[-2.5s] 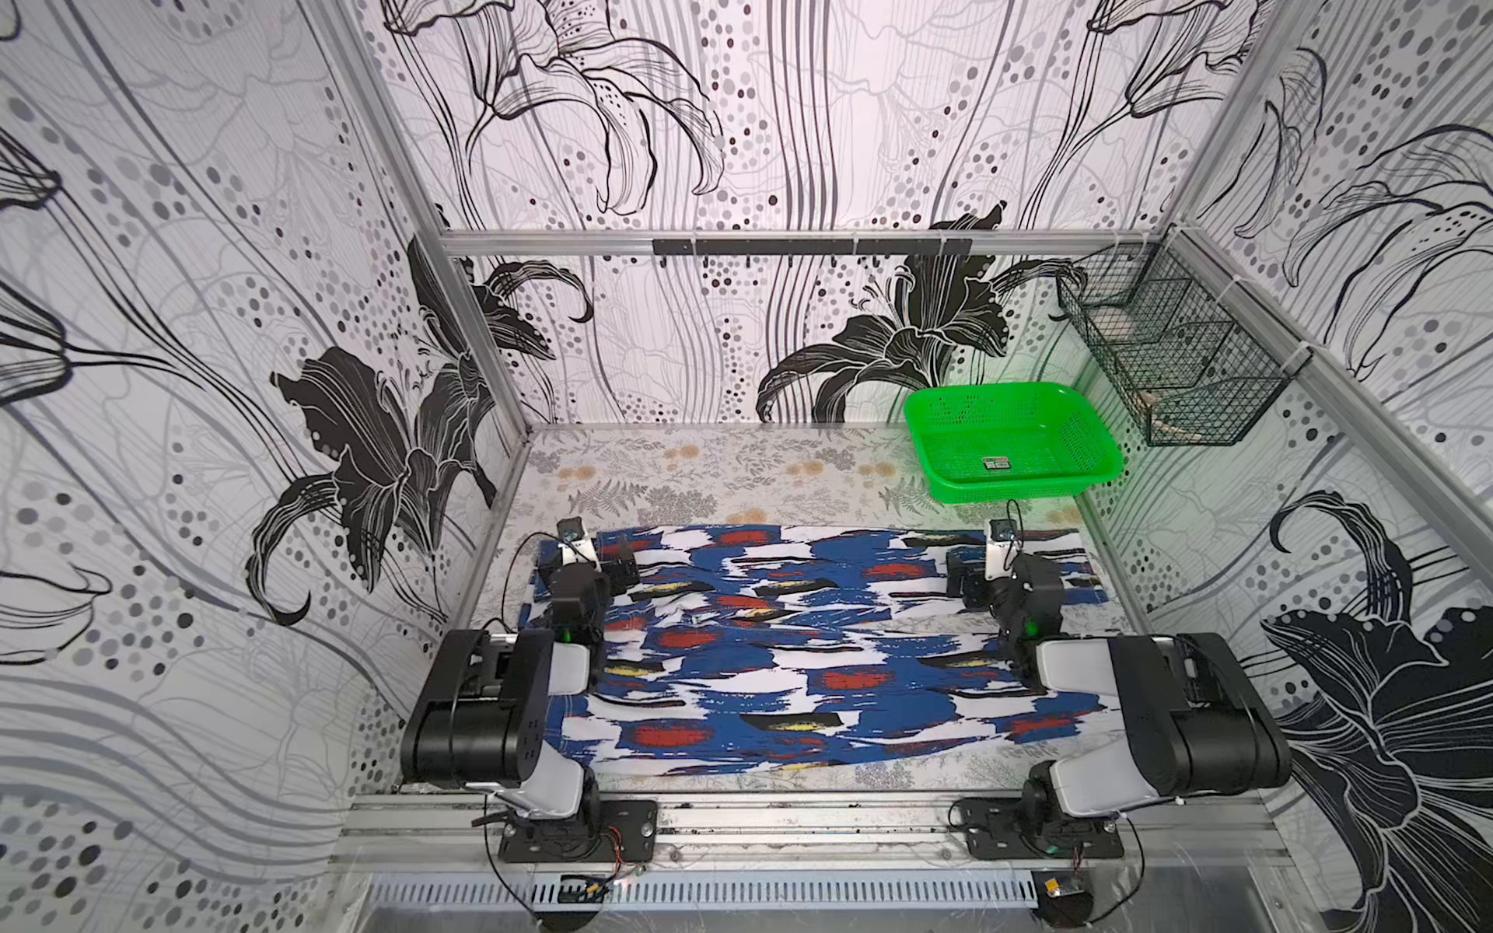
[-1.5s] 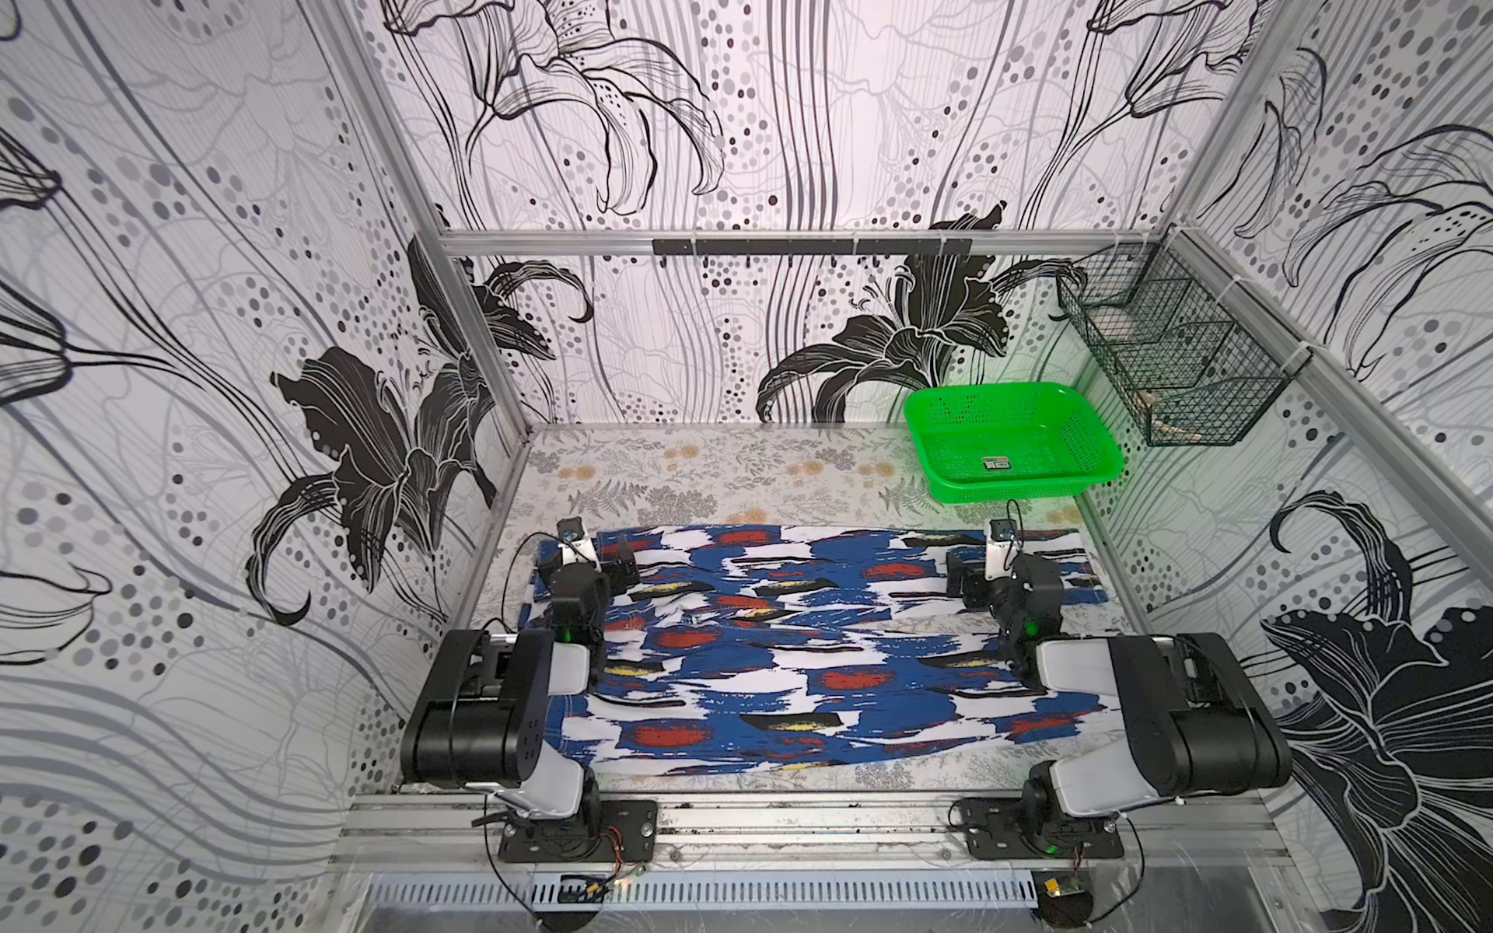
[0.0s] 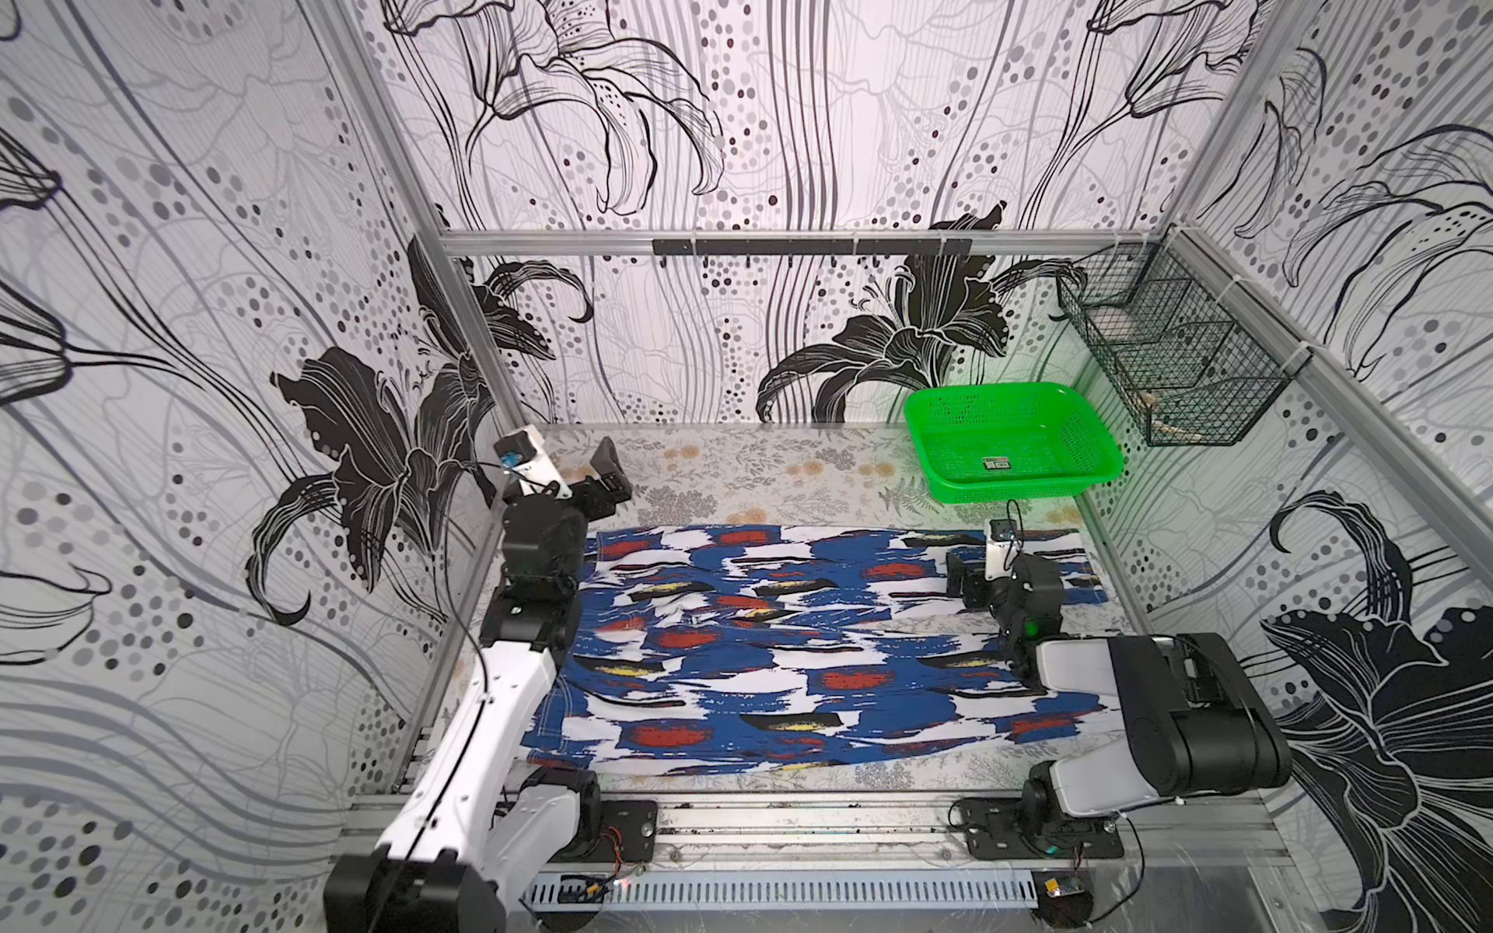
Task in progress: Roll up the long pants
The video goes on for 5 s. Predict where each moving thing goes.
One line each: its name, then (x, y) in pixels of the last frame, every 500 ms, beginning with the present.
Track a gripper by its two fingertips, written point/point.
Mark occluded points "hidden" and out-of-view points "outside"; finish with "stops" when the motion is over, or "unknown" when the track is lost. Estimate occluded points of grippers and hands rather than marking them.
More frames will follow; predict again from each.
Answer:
robot's left gripper: (550, 463)/(611, 443) (623, 518)/(661, 498) (639, 526)/(669, 500) (589, 505)/(639, 469) (535, 519)/(571, 473) (503, 530)/(535, 485) (510, 535)/(538, 500) (518, 541)/(544, 509) (521, 547)/(546, 516) (528, 552)/(553, 521) (535, 549)/(550, 532)
robot's right gripper: (947, 556)/(1002, 551) (952, 555)/(1006, 552) (954, 557)/(1009, 554) (993, 516)/(1068, 527) (1007, 571)/(1083, 585) (981, 612)/(1051, 621) (977, 610)/(1040, 619) stops

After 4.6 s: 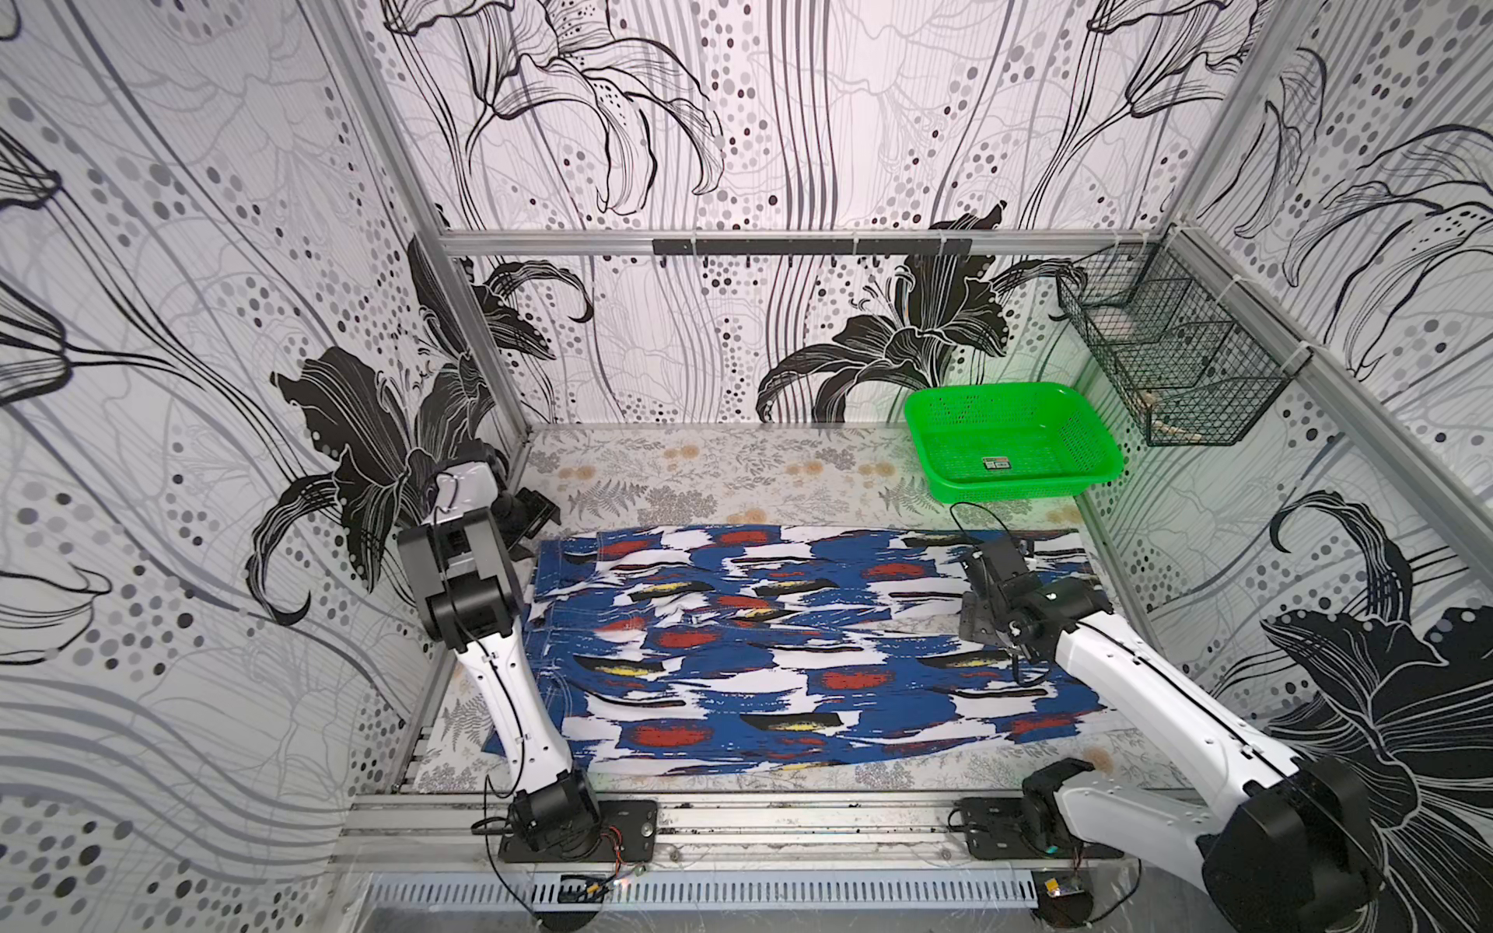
robot's left gripper: (528, 551)/(553, 521) (537, 548)/(549, 534) (537, 535)/(538, 534) (538, 515)/(539, 513) (565, 516)/(566, 514) stops
robot's right gripper: (976, 621)/(1041, 631) (977, 620)/(1041, 630) (982, 611)/(1046, 625) (1024, 551)/(1083, 578) (1040, 543)/(1092, 574) (1071, 546)/(1115, 585) (1061, 501)/(1098, 533) (1061, 517)/(1099, 545) (1061, 527)/(1092, 549) (1070, 534)/(1083, 544) (1076, 539)/(1077, 539)

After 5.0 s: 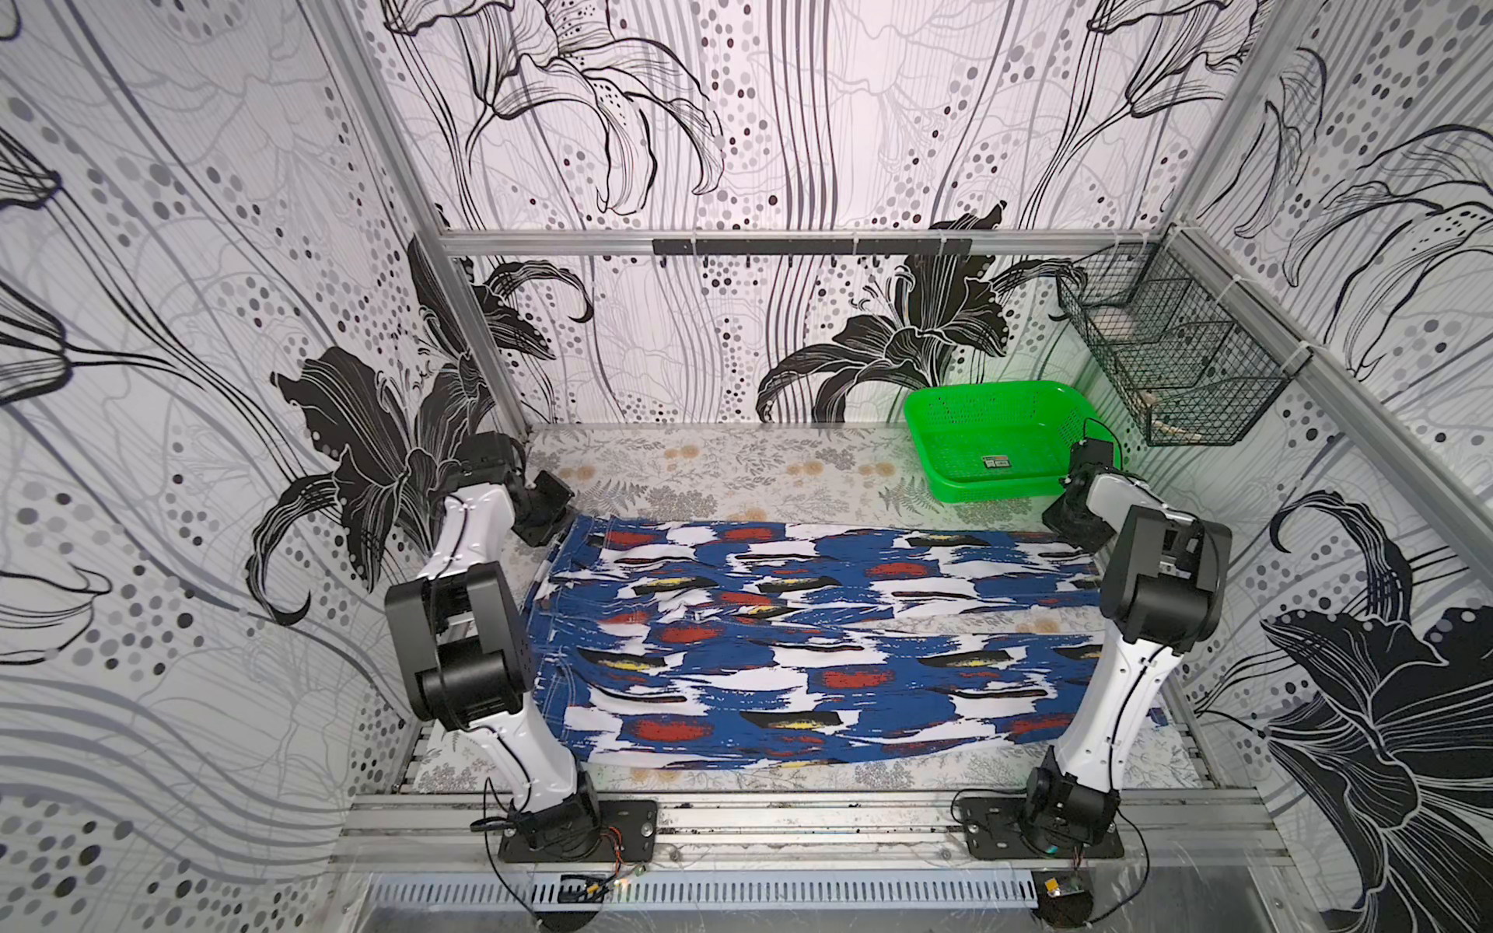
blue patterned long pants: (812, 644) (812, 643) (814, 639) (814, 639) (817, 644) (819, 656) (821, 663) (824, 677) stops
robot's left gripper: (573, 511)/(574, 509) (573, 510)/(574, 509) (567, 500)/(568, 498) (558, 513)/(559, 512) (548, 549)/(549, 547) (515, 591)/(516, 590) (501, 617)/(502, 615) (482, 635)/(482, 633) (480, 647)/(480, 645) (481, 659)/(481, 657) (506, 671)/(506, 669)
robot's right gripper: (1076, 539)/(1077, 539) (1076, 543)/(1077, 544) (1091, 516)/(1092, 517) (1117, 536)/(1118, 537) (1141, 562)/(1142, 563) (1173, 613)/(1174, 615) (1179, 633)/(1180, 634) (1186, 625)/(1186, 626) stops

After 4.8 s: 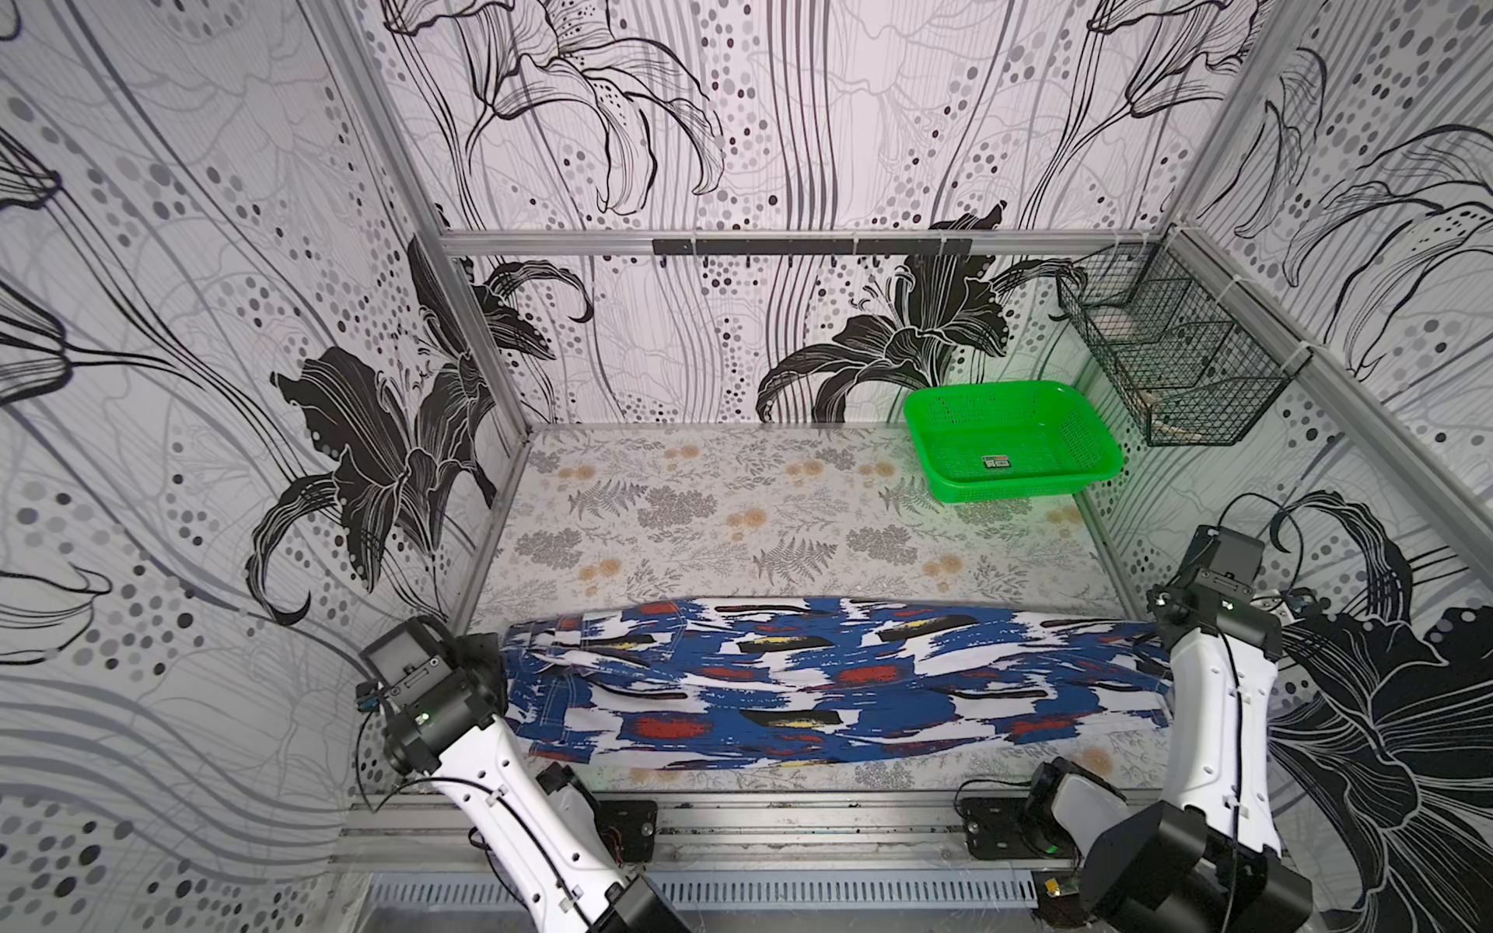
robot's left gripper: (491, 660)/(491, 658) (496, 680)/(496, 678) (505, 677)/(495, 616) (528, 657)/(523, 603) (520, 644)/(520, 588) (531, 639)/(534, 585) (543, 641)/(551, 586) (543, 640)/(551, 586) (549, 633)/(558, 580) (565, 635)/(573, 585) (625, 613)/(628, 601)
robot's right gripper: (1193, 630)/(1194, 631) (1191, 622)/(1192, 624) (1188, 620)/(1188, 621) (1166, 577)/(1166, 578) (1150, 555)/(1150, 556) (1158, 628)/(1158, 629) (1170, 670)/(1181, 698) (1100, 633)/(1114, 669) (985, 584)/(1007, 608) (889, 677)/(914, 689) (906, 645)/(910, 647)

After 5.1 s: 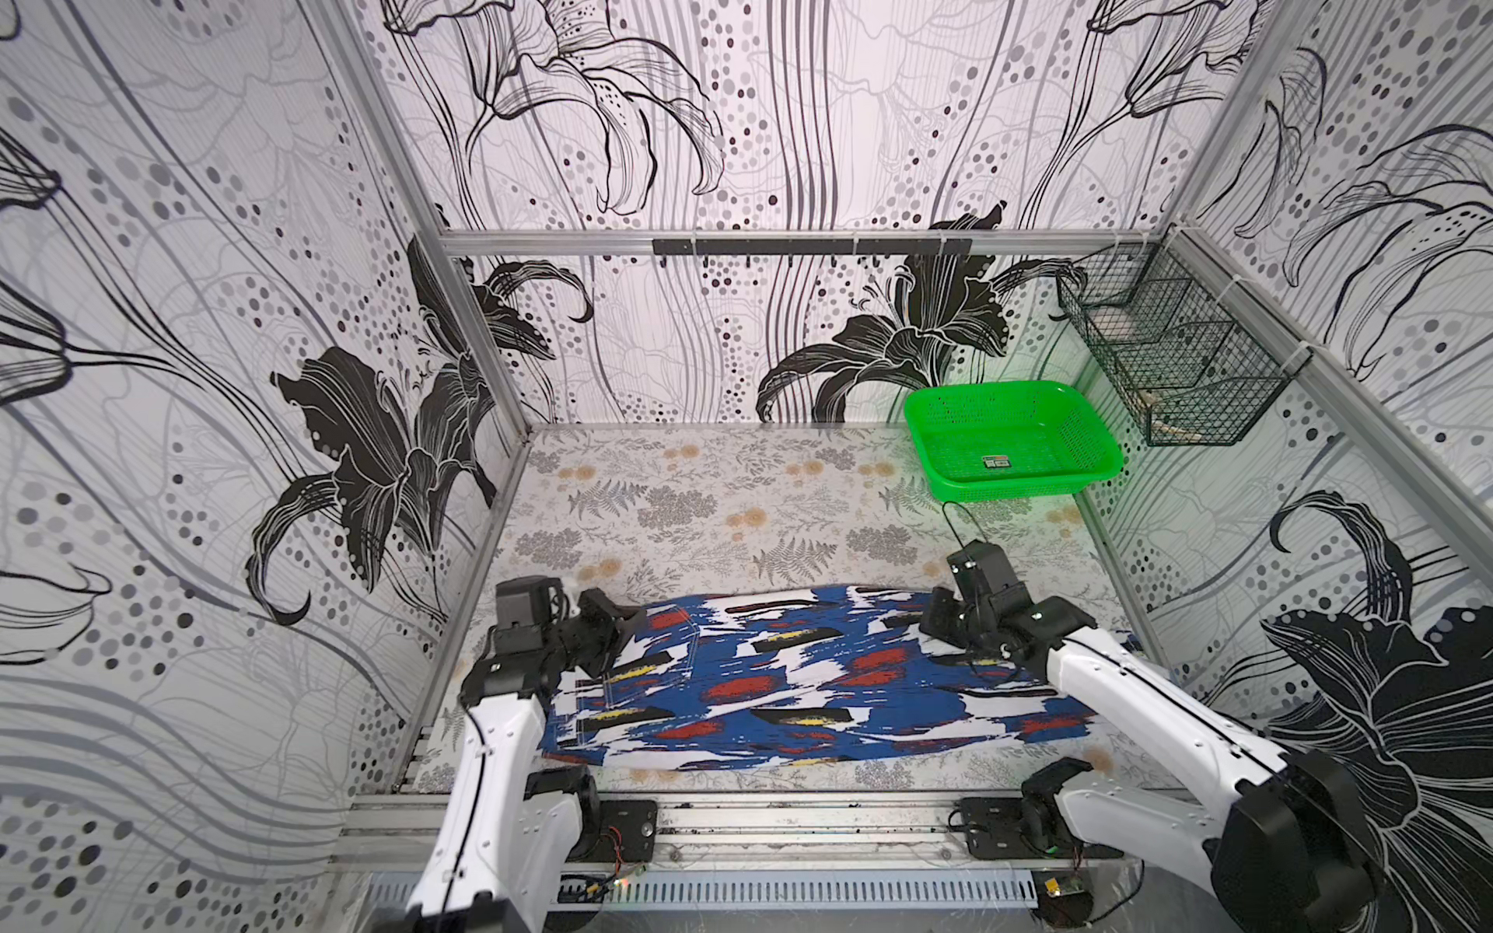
blue patterned long pants: (824, 679) (824, 679) (820, 670) (816, 660) (813, 646) (810, 631) stops
robot's left gripper: (647, 613)/(647, 612) (669, 618)/(669, 617) (666, 645)/(666, 644) (666, 630)/(667, 629) (660, 597)/(661, 597) (652, 539)/(653, 539) (697, 658)/(725, 637) (713, 629)/(739, 611) stops
robot's right gripper: (927, 618)/(928, 618) (963, 634)/(964, 635) (951, 643)/(952, 643) (935, 623)/(937, 623) (919, 588)/(920, 589) (930, 539)/(931, 540) (902, 648)/(920, 659) (877, 612)/(890, 625) (875, 600)/(887, 612) stops

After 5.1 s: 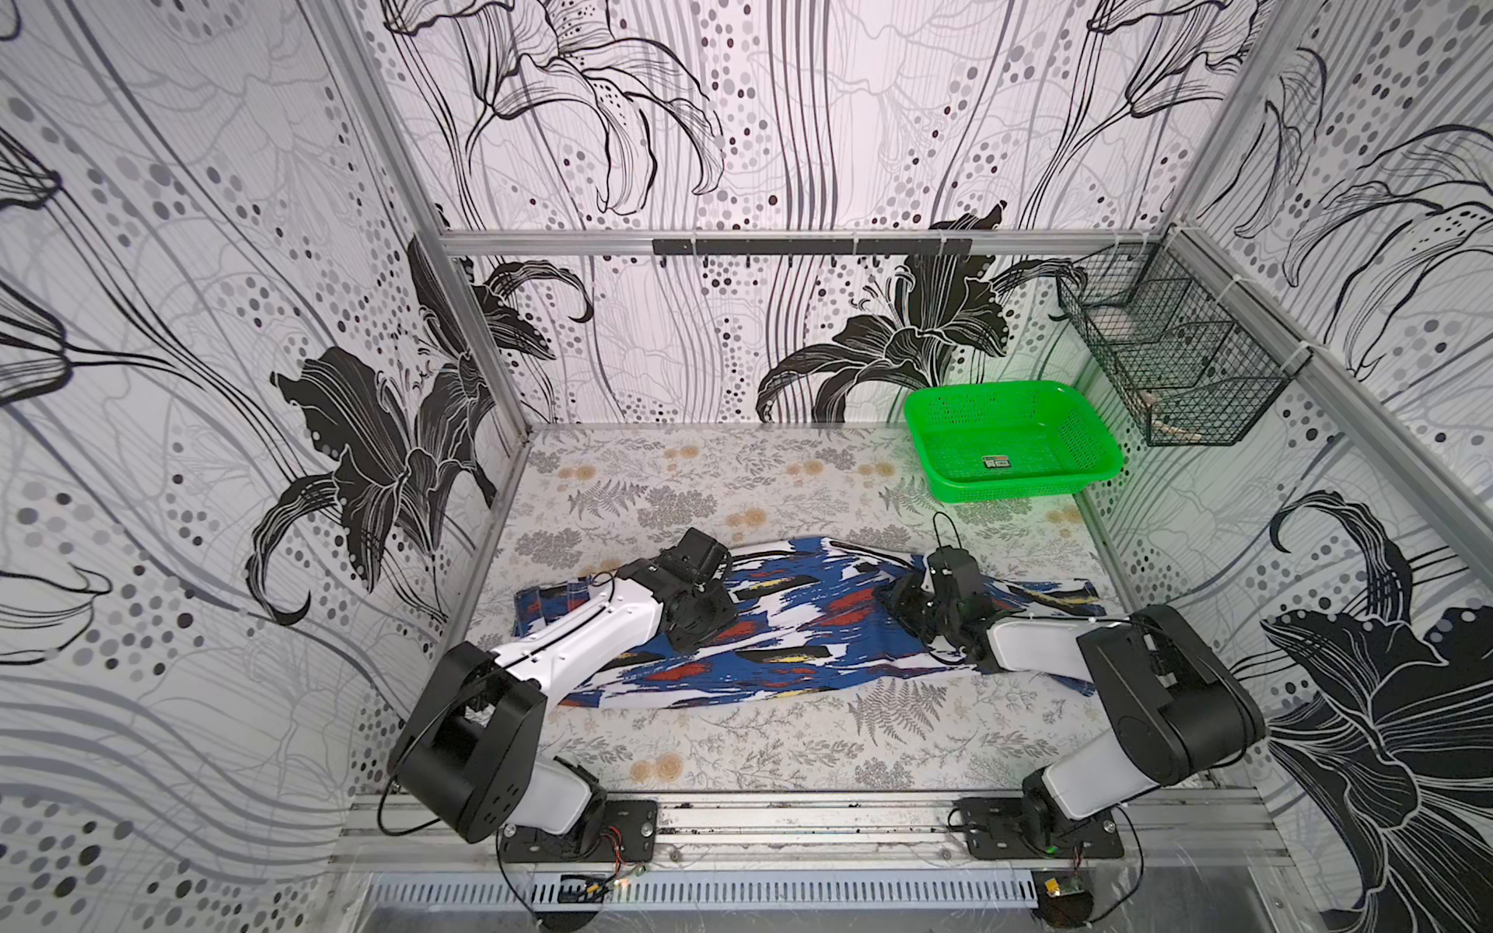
blue patterned long pants: (812, 620) (812, 620) (815, 622) (830, 631) (849, 644) stops
robot's left gripper: (708, 635)/(733, 619) (708, 636)/(732, 621) (705, 641)/(730, 626) (707, 640)/(731, 624) (703, 644)/(727, 628) (701, 645)/(726, 628) (685, 664)/(714, 646) (628, 736)/(675, 698) (619, 698)/(665, 662) (634, 692)/(670, 665) (651, 675)/(652, 674)
robot's right gripper: (874, 592)/(886, 604) (880, 584)/(887, 590) (887, 583)/(889, 584) (918, 588)/(919, 588) (943, 660)/(948, 664) (971, 620)/(989, 632) (966, 635)/(967, 636) stops

